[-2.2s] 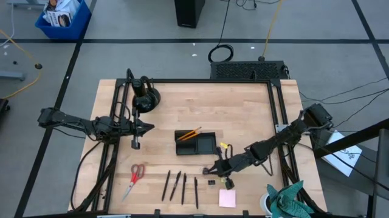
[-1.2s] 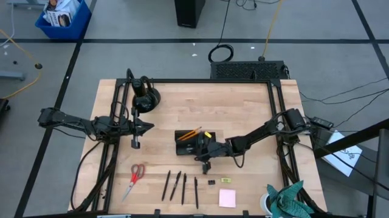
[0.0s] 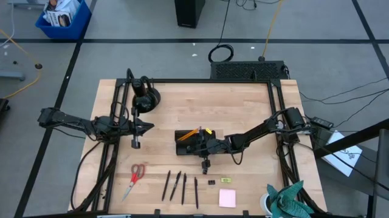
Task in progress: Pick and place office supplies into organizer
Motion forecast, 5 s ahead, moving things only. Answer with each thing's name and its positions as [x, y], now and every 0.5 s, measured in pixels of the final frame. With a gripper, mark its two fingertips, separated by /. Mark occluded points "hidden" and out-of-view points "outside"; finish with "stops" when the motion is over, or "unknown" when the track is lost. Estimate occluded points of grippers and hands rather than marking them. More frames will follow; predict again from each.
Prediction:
robot's right gripper: [189, 149]/[189, 147] [207, 177]/[205, 175] [212, 186]/[209, 182] [210, 189]/[207, 183] [210, 189]/[208, 184] [206, 182]/[203, 177] [207, 173]/[204, 169] [200, 175]/[197, 171] [204, 173]/[201, 169] [204, 173]/[203, 172] [186, 163]/[186, 163]

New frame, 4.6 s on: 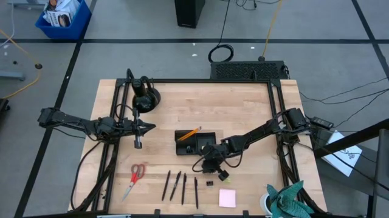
black binder clip: [205, 171] hidden hidden hidden hidden hidden hidden [194, 145] stops
orange pencil: [189, 134] [189, 134] [189, 134] [194, 131] stops
orange pencil: [190, 134] [190, 134] [190, 134] [195, 131] stops
robot's right gripper: [202, 172]/[202, 172] [184, 160]/[184, 160] [181, 151]/[181, 151] [182, 148]/[182, 148] [183, 149]/[183, 147] [201, 164]/[200, 163] [213, 157]/[213, 157] [214, 153]/[214, 153] [215, 174]/[214, 171] [213, 192]/[211, 184] [208, 193]/[206, 186]

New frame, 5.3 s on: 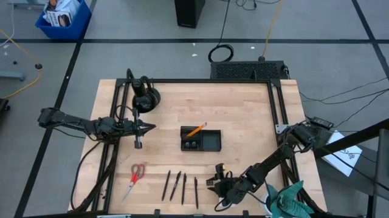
black binder clip: [210, 183] [210, 185] [201, 166] [194, 149] [194, 146] [194, 146] hidden hidden [196, 146] stops
robot's right gripper: [207, 189]/[206, 182] [208, 188]/[208, 187] [197, 173]/[197, 173] [187, 148]/[187, 148] [189, 143]/[189, 143] [191, 142]/[191, 142] [191, 143]/[191, 142] [190, 145]/[190, 140] [200, 159]/[199, 153] [220, 179]/[220, 170] [225, 182]/[225, 173]

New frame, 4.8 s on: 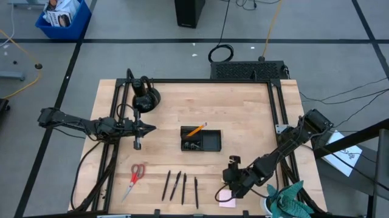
green eraser: [226, 180] [226, 180] [226, 180] [226, 179] [218, 174] [205, 164] [195, 149] hidden hidden [191, 148] [191, 148]
robot's right gripper: [224, 184]/[223, 174] [226, 184]/[226, 175] [227, 185]/[227, 177] [226, 184]/[226, 178] [222, 179]/[222, 177] [203, 169]/[203, 167] [192, 148]/[192, 146] [191, 144]/[191, 142] [191, 147]/[191, 141] [186, 151]/[186, 145] [195, 162]/[194, 157]

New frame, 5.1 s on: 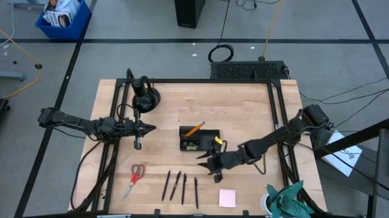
robot's left gripper: [156, 127]/[156, 128] [157, 128]/[157, 129] [157, 139]/[157, 140] [161, 161]/[161, 162] [165, 179]/[165, 179] [167, 176]/[168, 176] [167, 172]/[174, 176] [167, 173]/[174, 177] [166, 174]/[172, 179] [166, 175]/[172, 180] [168, 177]/[171, 179]
robot's right gripper: [197, 163]/[196, 158] [215, 151]/[215, 150] [222, 139]/[222, 139] [225, 144]/[225, 144] stops

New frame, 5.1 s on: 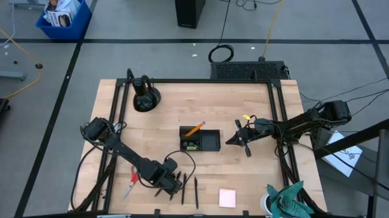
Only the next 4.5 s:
black pen: [165, 185] [173, 168] [190, 141] [200, 126] [196, 127] [193, 129] [191, 130] hidden hidden hidden
robot's left gripper: [169, 177]/[171, 179] [179, 161]/[180, 162] [206, 136]/[206, 137] [205, 119]/[205, 120] [197, 124]/[197, 125] [197, 128]/[197, 130] [196, 126]/[197, 130] [193, 127]/[196, 133] [178, 168]/[181, 171] [175, 174]/[181, 180]

